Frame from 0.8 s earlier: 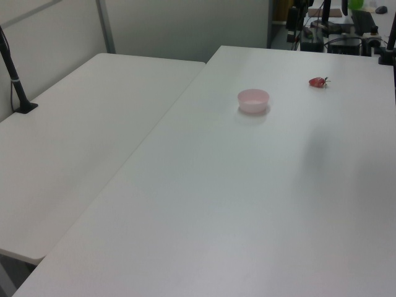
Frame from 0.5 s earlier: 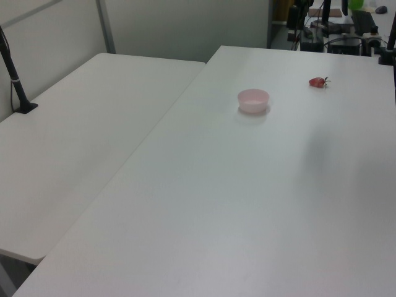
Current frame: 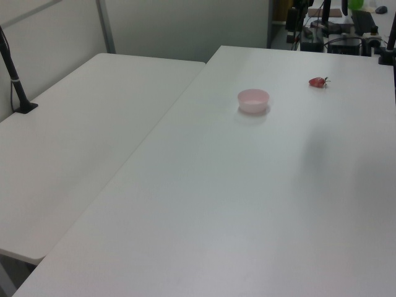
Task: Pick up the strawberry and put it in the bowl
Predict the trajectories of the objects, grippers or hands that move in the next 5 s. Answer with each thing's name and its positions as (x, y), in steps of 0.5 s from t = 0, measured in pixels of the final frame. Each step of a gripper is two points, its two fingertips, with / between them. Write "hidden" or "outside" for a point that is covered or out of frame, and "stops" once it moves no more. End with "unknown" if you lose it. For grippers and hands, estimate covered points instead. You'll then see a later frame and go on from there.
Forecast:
red strawberry: (318, 82) (318, 82) (318, 82) (318, 82) (318, 82) (318, 82) (318, 82) (317, 81) (309, 64) (289, 58) (253, 84)
gripper: (298, 32)/(290, 43) (300, 34)/(292, 45) (301, 31)/(291, 41) (304, 52)/(293, 63) (311, 64)/(300, 75) (317, 72)/(308, 84) (326, 76)/(318, 87) (317, 82)/(313, 88) (316, 76)/(312, 81) (290, 54)/(286, 58) (247, 89)/(242, 93)

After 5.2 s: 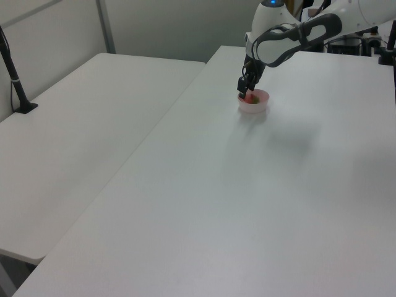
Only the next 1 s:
gripper: (250, 90)/(242, 98) (266, 64)/(253, 73) (291, 46)/(279, 57)

